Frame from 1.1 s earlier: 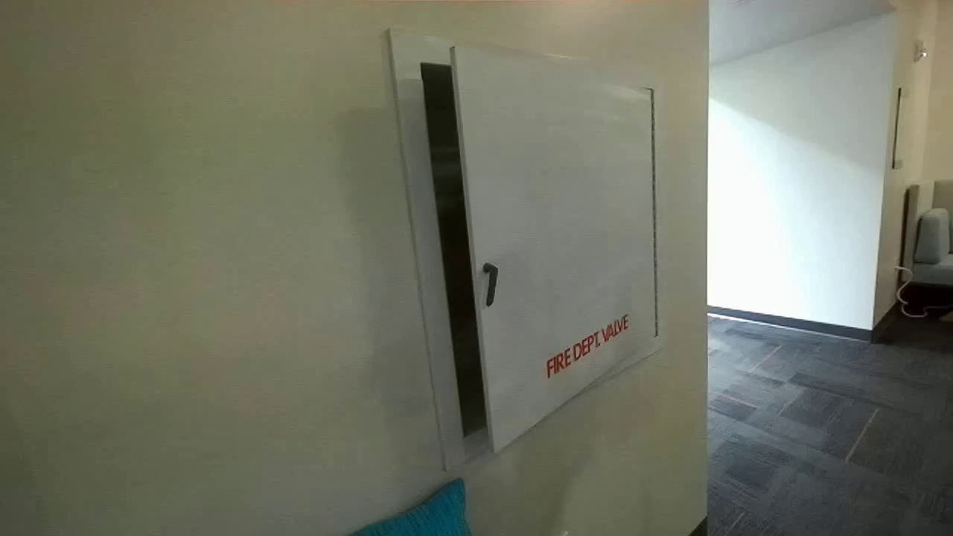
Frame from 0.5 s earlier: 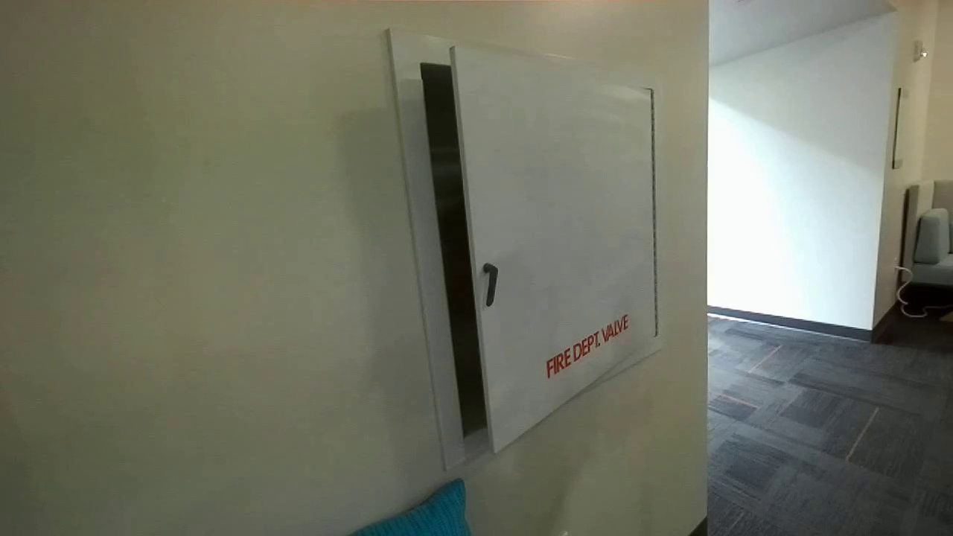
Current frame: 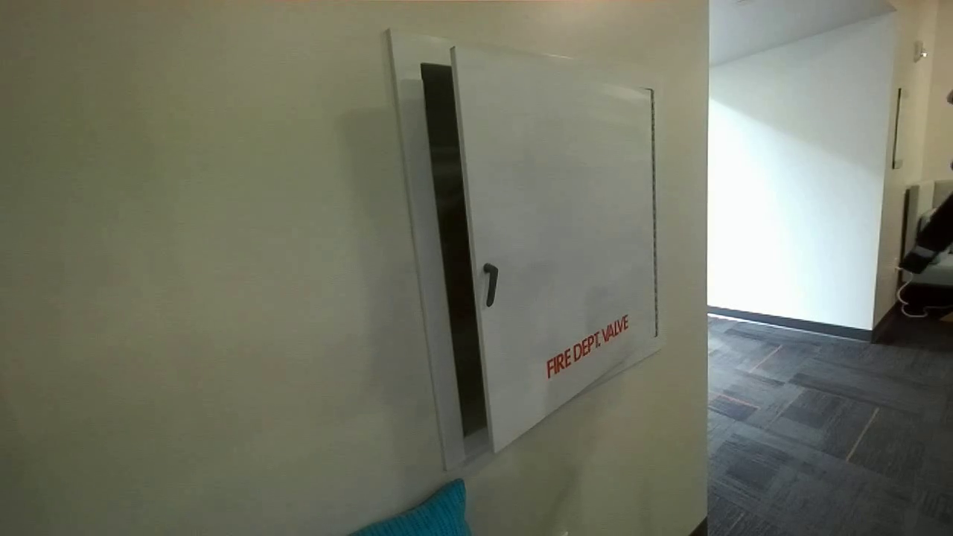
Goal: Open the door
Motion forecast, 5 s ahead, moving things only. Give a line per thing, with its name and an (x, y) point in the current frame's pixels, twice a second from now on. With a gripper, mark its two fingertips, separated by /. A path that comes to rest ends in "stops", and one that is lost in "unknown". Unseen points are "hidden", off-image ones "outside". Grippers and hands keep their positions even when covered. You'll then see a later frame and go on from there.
gripper: (929, 247)/(908, 268) (808, 222)/(777, 236) (769, 219)/(738, 231) (736, 216)/(705, 228) (640, 227)/(605, 231) (602, 207)/(566, 207) (555, 238)/(515, 238) (552, 246)/(513, 246) (543, 240)/(503, 241) (516, 266)/(473, 266) (507, 280)/(464, 281)

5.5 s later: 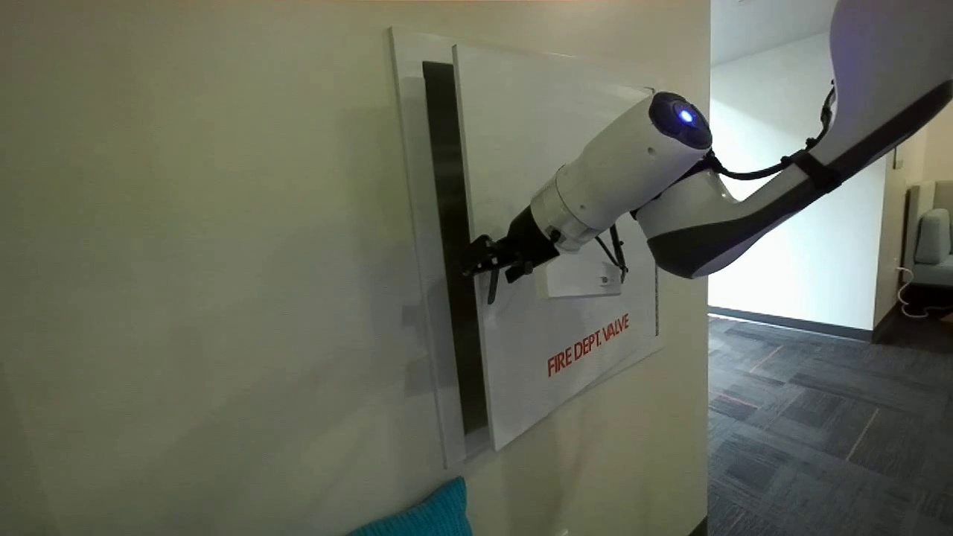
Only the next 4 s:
white fire valve cabinet door: (558, 235) (558, 235) (558, 235) (563, 235) (575, 235) (589, 235) (603, 235) (615, 236) (625, 237)
gripper: (506, 276)/(463, 277) (502, 279)/(473, 279) (493, 279)/(486, 279) (500, 279)/(495, 280) (526, 283)/(521, 283) (559, 286)/(554, 287) (583, 288)/(579, 288) (603, 289)/(600, 289) (630, 290)/(627, 290)

